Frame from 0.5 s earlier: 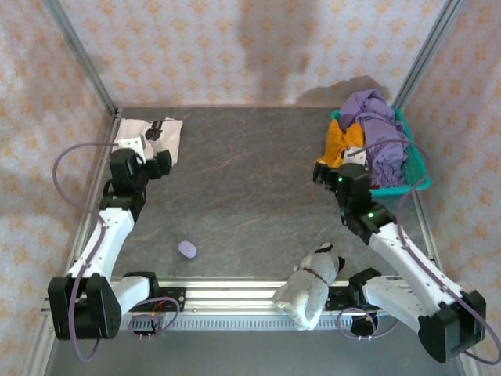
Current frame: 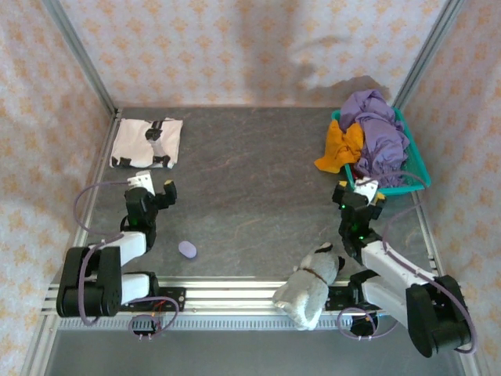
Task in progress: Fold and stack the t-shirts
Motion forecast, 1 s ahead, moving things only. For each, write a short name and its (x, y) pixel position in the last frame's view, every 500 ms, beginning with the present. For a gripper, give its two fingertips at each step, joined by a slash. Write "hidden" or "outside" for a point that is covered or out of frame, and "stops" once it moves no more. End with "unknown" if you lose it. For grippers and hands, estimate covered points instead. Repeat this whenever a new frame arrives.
teal plastic laundry basket: (380, 152) (380, 143) (380, 139)
purple t-shirt: (377, 136) (377, 128) (377, 122)
orange t-shirt: (341, 147) (341, 139) (341, 132)
robot's left gripper: (140, 187)/(167, 182) (144, 182)/(170, 177) (145, 173)/(172, 170)
robot's right gripper: (347, 184)/(376, 193) (348, 173)/(376, 183) (341, 170)/(367, 177)

